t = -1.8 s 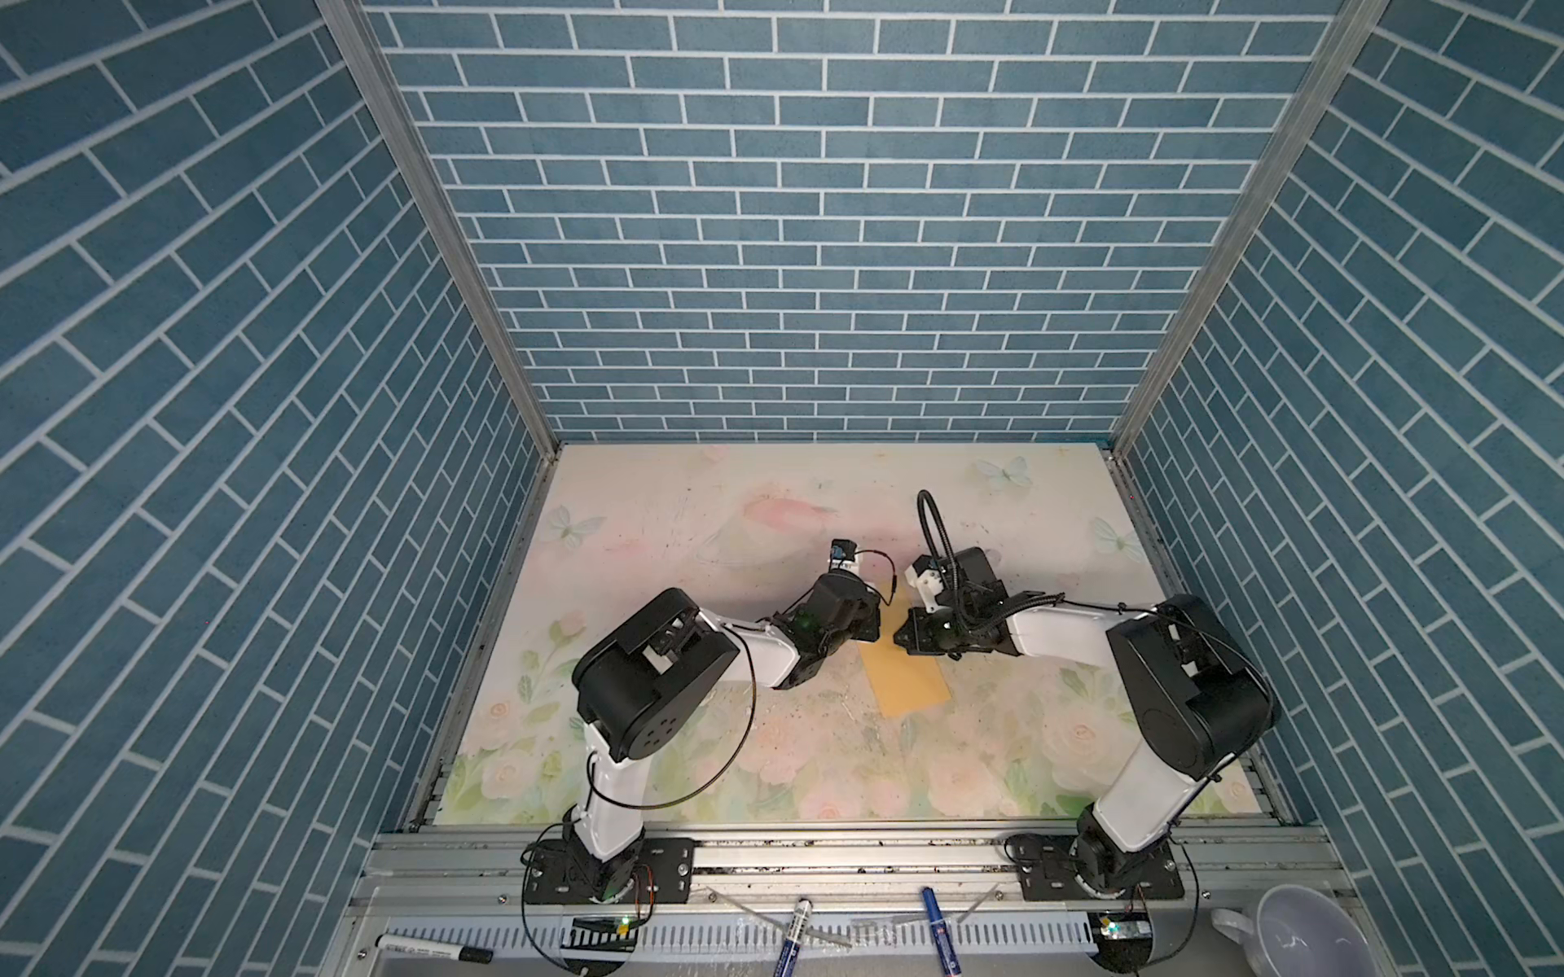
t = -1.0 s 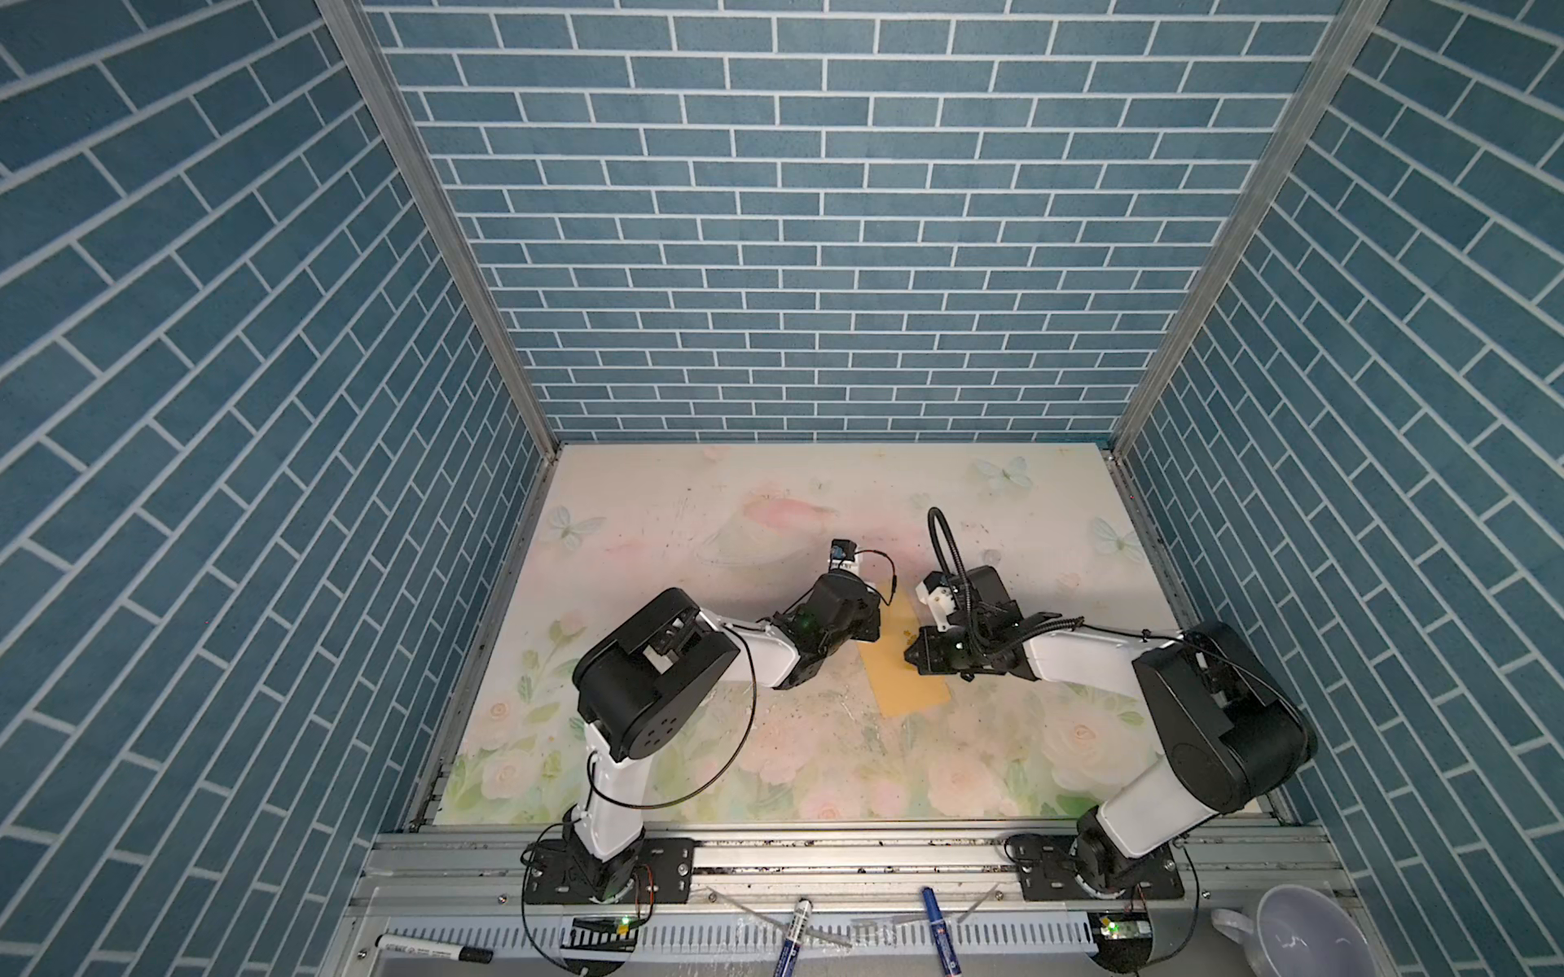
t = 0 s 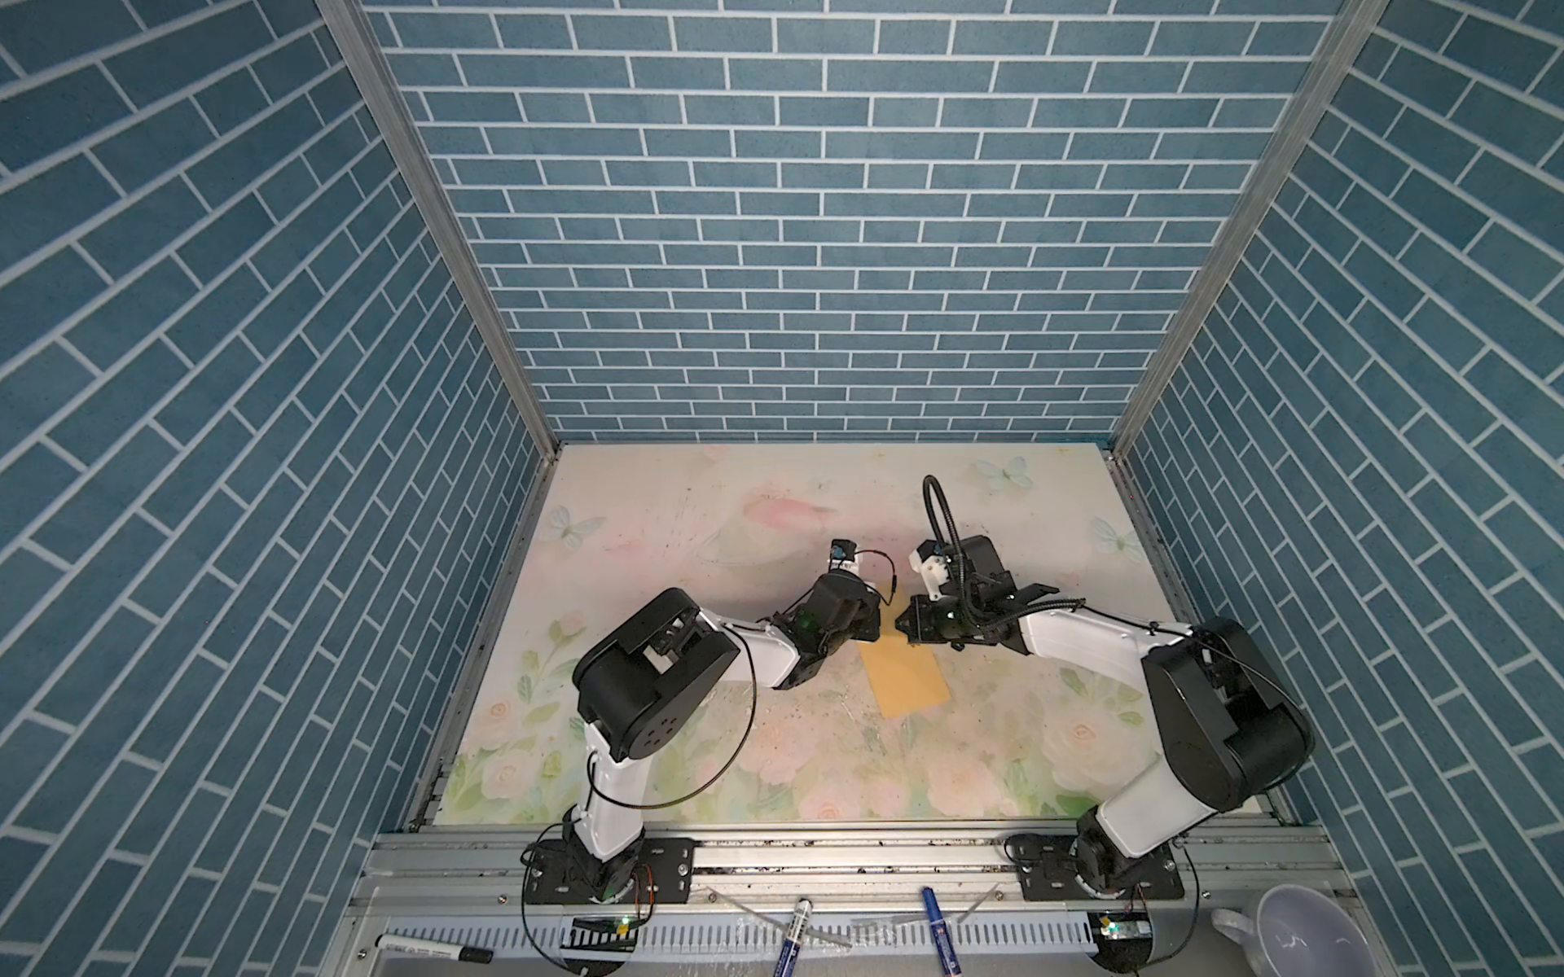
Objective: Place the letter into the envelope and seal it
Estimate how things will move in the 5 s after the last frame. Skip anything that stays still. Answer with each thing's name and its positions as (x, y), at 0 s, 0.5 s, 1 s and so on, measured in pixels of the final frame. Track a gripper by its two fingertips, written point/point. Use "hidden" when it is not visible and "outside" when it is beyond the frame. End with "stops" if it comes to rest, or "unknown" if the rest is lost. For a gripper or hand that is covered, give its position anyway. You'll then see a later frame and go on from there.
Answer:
robot's left gripper: (864, 595)/(877, 596) (864, 595)/(877, 596) (864, 595)/(877, 596) (864, 595)/(877, 596) (864, 595)/(877, 596) (864, 595)/(877, 596) (864, 595)/(877, 596) (864, 595)/(878, 596) (873, 547)/(886, 548) (873, 540)/(886, 542) (881, 531)/(891, 533)
robot's right gripper: (896, 625)/(897, 625) (894, 642)/(895, 642) (888, 638)/(889, 639) (899, 649)/(899, 649) (892, 644)/(893, 644) (896, 647)/(896, 647) (909, 663)/(910, 663) (913, 650)/(913, 650) (916, 596)/(941, 591) (897, 605)/(918, 592) (881, 593)/(891, 583)

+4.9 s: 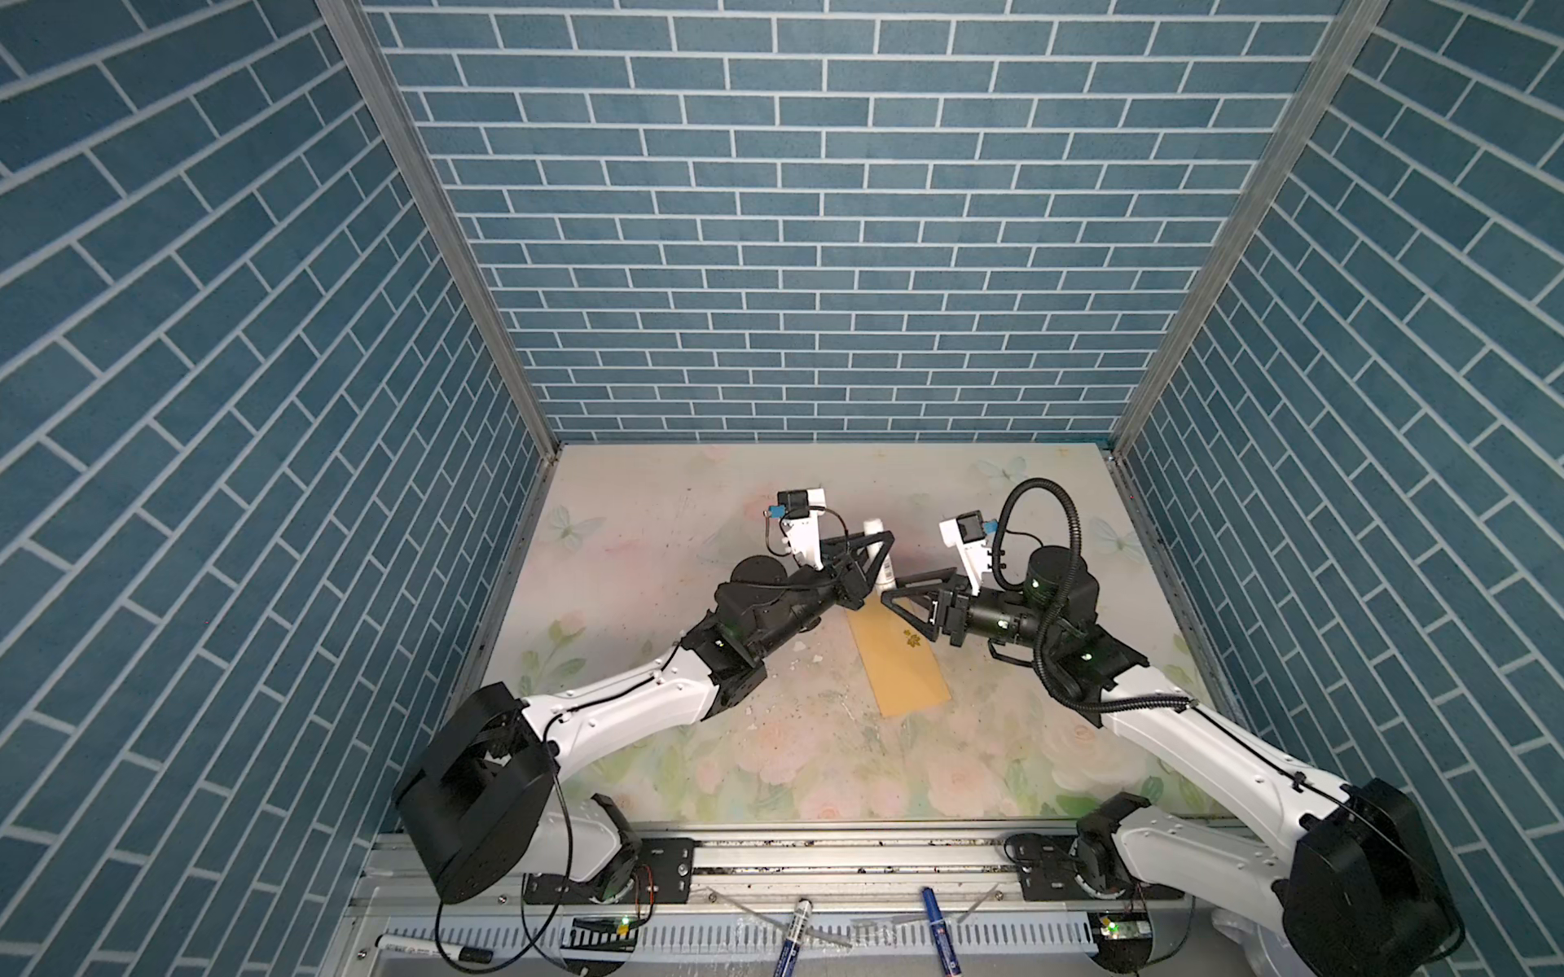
robot's right gripper: (883, 596)/(894, 585) (879, 582)/(883, 576) (879, 582)/(883, 577) (879, 586)/(882, 581) (880, 590)/(883, 584) (884, 595)/(890, 582) (886, 587)/(888, 582) (888, 588)/(894, 583) (883, 580)/(895, 574) (883, 570)/(897, 562) (888, 604)/(924, 573)

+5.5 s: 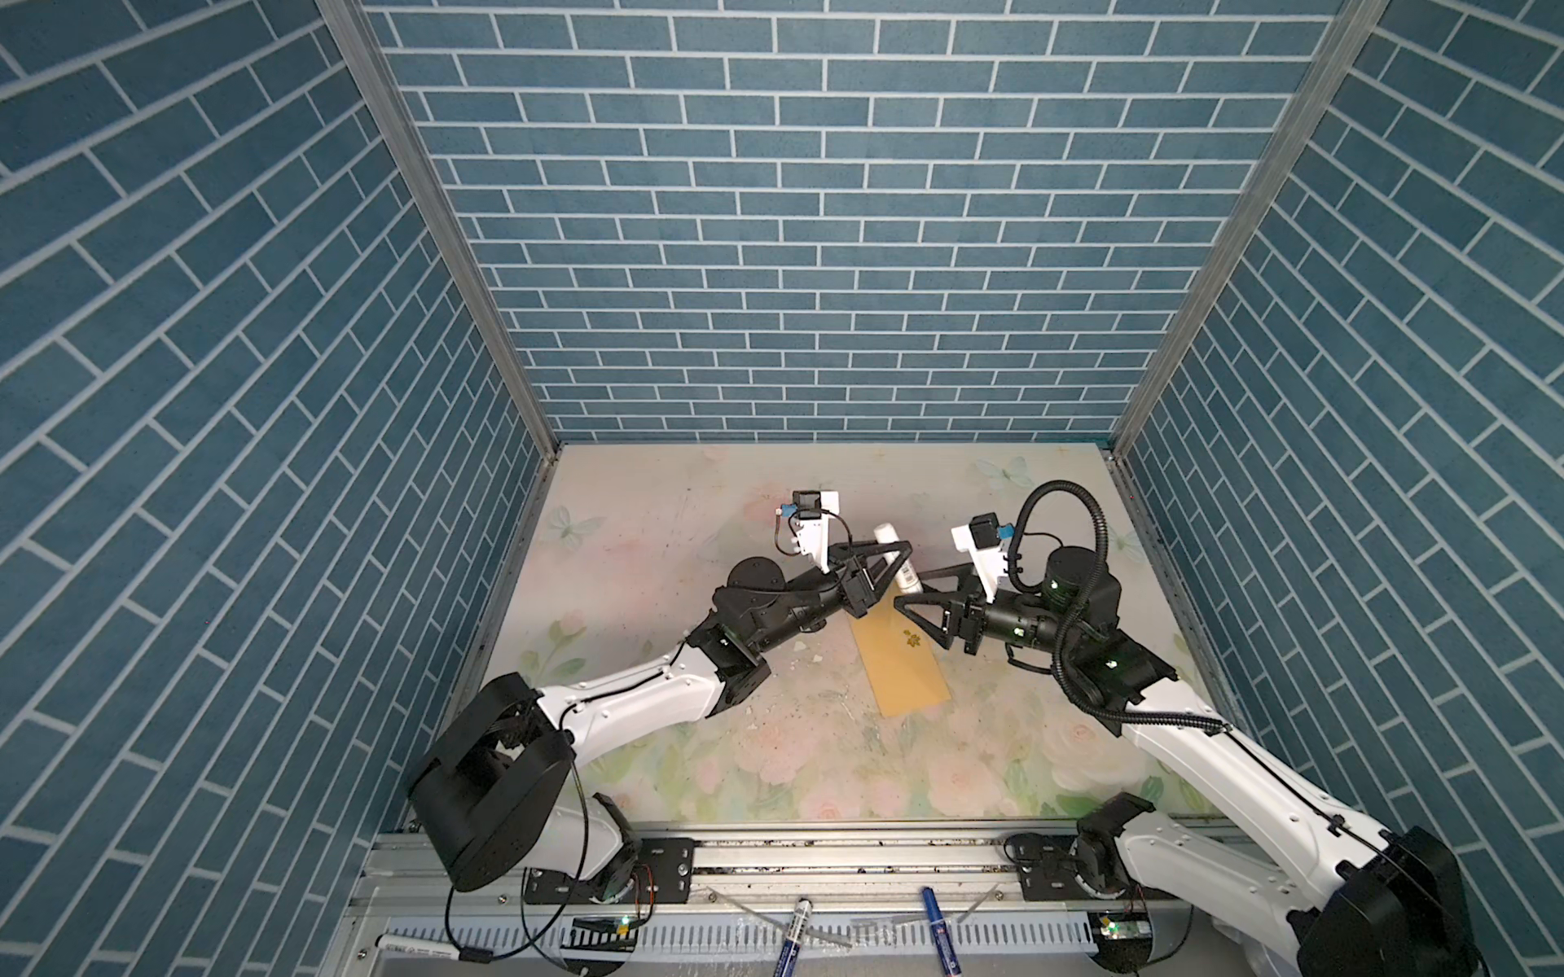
white glue stick: (899, 559) (899, 557) (892, 552) (877, 545) (877, 547) (897, 535) (902, 540) (895, 548) (889, 552) (882, 548) (869, 541)
robot's left gripper: (900, 543)/(909, 546) (901, 542)/(909, 545) (895, 540)/(905, 542) (878, 533)/(888, 533) (882, 530)/(893, 532) (887, 540)/(909, 547) (891, 540)/(916, 560) (887, 536)/(907, 555) (893, 539)/(900, 546) (889, 538)/(897, 543) (866, 530)/(877, 532)
robot's right gripper: (897, 600)/(911, 580) (903, 591)/(908, 583) (897, 584)/(907, 576) (891, 563)/(904, 555) (894, 564)/(907, 555) (902, 561)/(916, 553) (903, 571)/(913, 564) (892, 583)/(898, 575) (886, 588)/(892, 580) (887, 583)/(895, 576) (874, 562)/(889, 555)

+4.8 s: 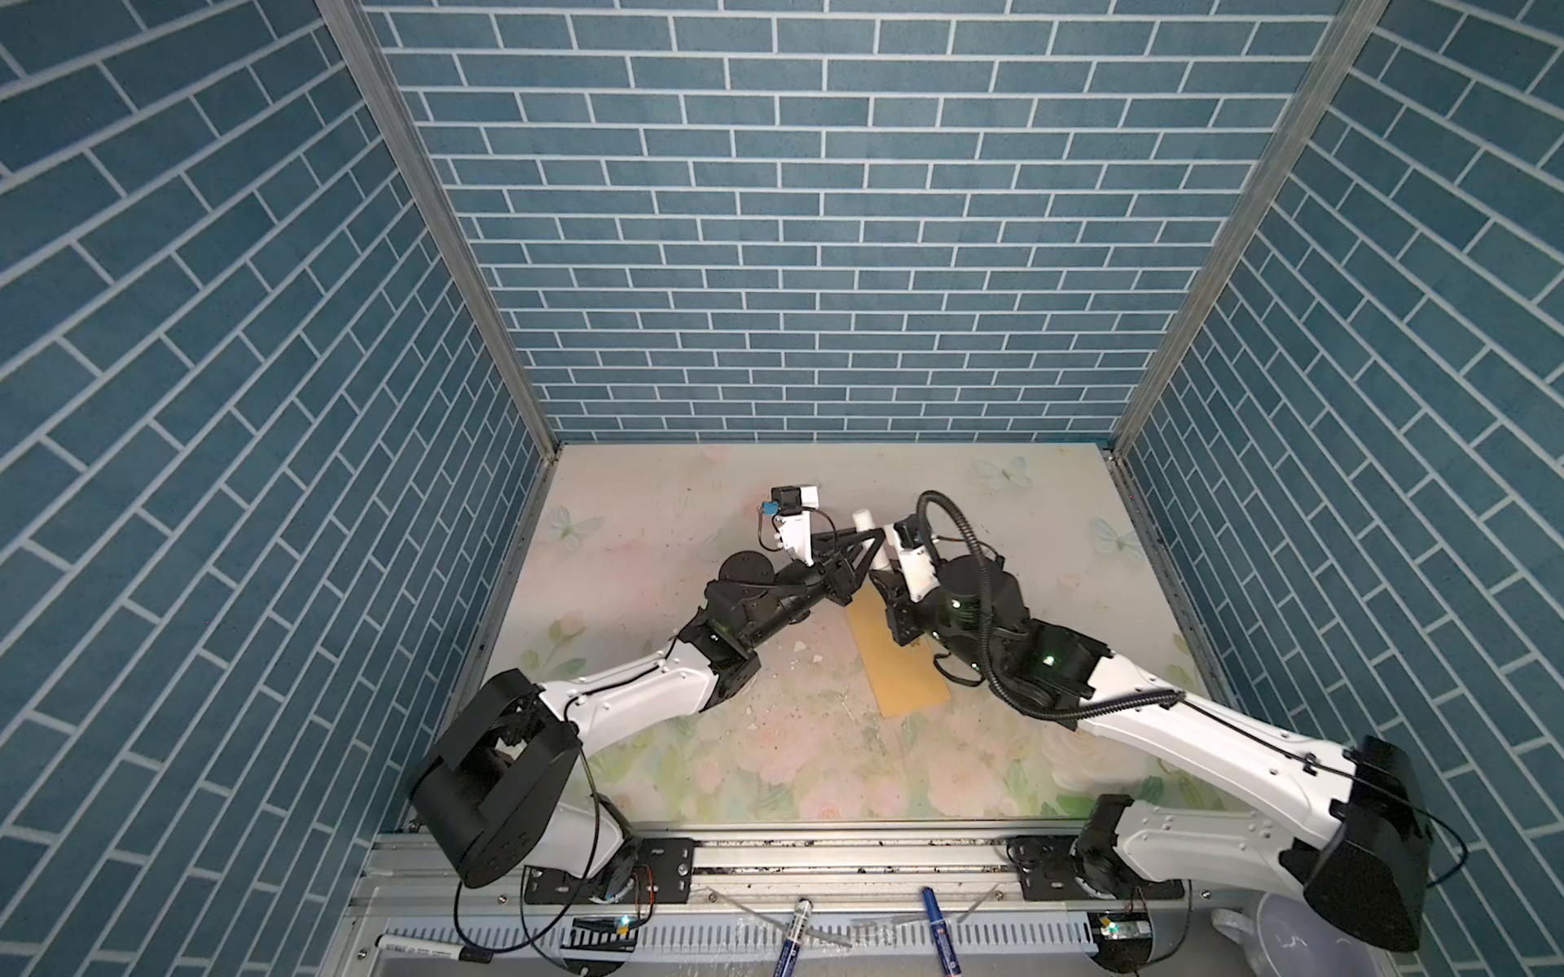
robot's left gripper: (874, 532)/(884, 535) (865, 531)/(876, 533) (872, 535)/(882, 538) (879, 549)/(888, 554) (882, 551)/(891, 556) (879, 543)/(888, 547) (880, 540)/(891, 543) (881, 539)/(893, 542) (883, 539)/(900, 546) (870, 537)/(898, 560) (879, 536)/(899, 570)
robot's right gripper: (876, 570)/(889, 562) (876, 560)/(891, 553) (882, 572)/(919, 548) (888, 605)/(901, 581) (884, 599)/(888, 591) (889, 587)/(895, 580) (886, 577)/(900, 569) (890, 572)/(905, 565) (888, 567)/(902, 560) (898, 565)/(909, 557) (884, 581)/(890, 572)

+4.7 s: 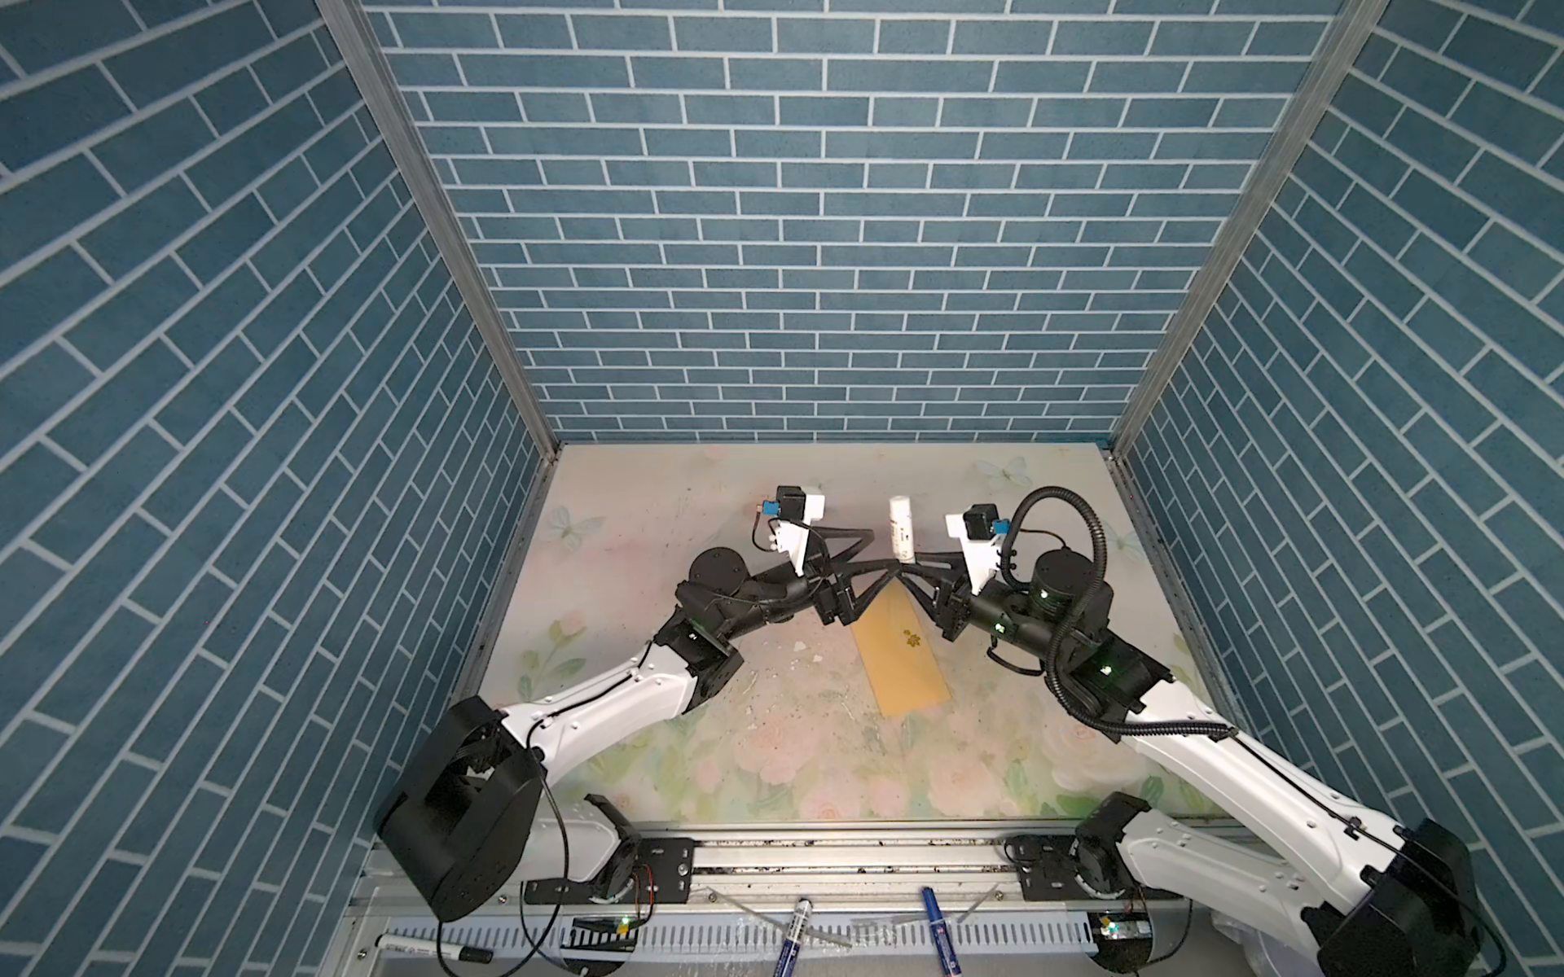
white glue stick: (902, 530) (884, 542) (877, 547) (877, 547) (870, 545) stops
robot's left gripper: (873, 535)/(897, 564) (883, 538)/(897, 567) (890, 546)/(896, 558) (888, 546)/(894, 554) (873, 535)/(883, 541) stops
robot's right gripper: (896, 566)/(905, 558) (879, 588)/(883, 579) (877, 587)/(881, 578) (878, 584)/(883, 576) (866, 567)/(880, 559) (867, 561)/(881, 555) (874, 577)/(910, 547) (878, 595)/(891, 574) (877, 575)/(881, 567) (881, 567)/(882, 567) (885, 590)/(897, 574)

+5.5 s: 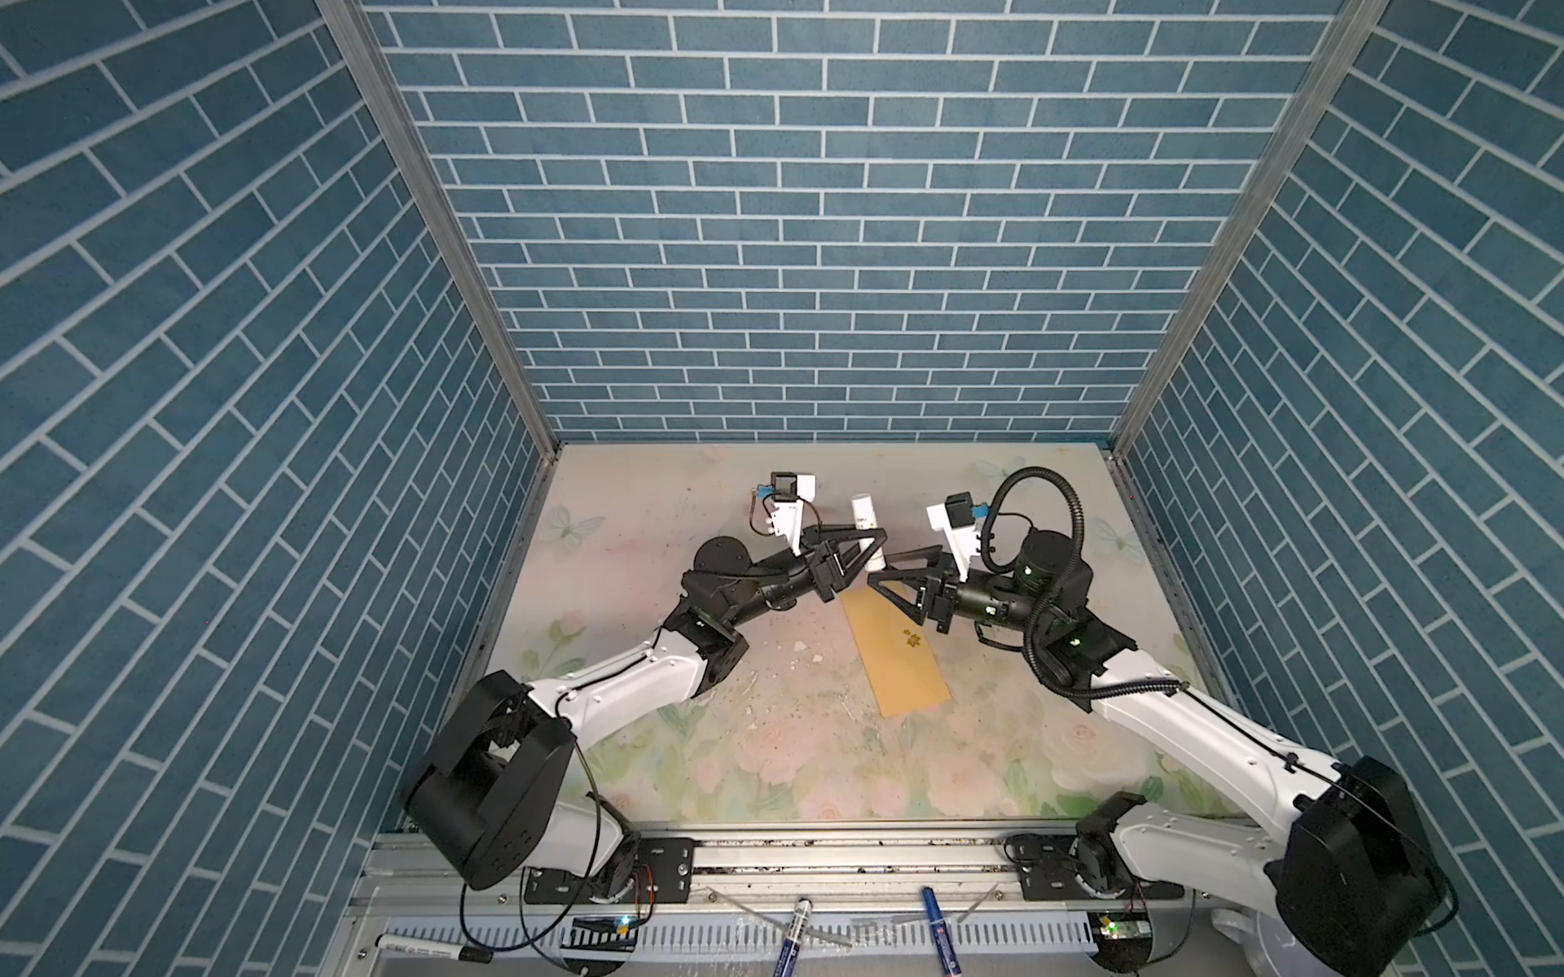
white glue stick: (868, 532) (868, 532) (863, 535) (848, 537) (849, 566) (848, 603) (852, 604) (847, 600) (848, 594) (850, 584) (844, 580)
robot's left gripper: (878, 530)/(884, 534) (877, 528)/(884, 533) (874, 532)/(881, 536) (859, 535)/(870, 538) (863, 549)/(875, 559) (861, 596)/(871, 611) (864, 588)/(875, 603) (859, 585)/(871, 600) (855, 585)/(868, 598) (854, 568)/(867, 578) (848, 564)/(862, 574)
robot's right gripper: (869, 578)/(878, 563) (865, 562)/(867, 557) (860, 564)/(866, 559) (852, 564)/(865, 556) (865, 584)/(899, 559) (924, 579)/(974, 553) (959, 572)/(1016, 567) (981, 558)/(1028, 562) (981, 561)/(1024, 564) (984, 552)/(1027, 555) (990, 544)/(1032, 548)

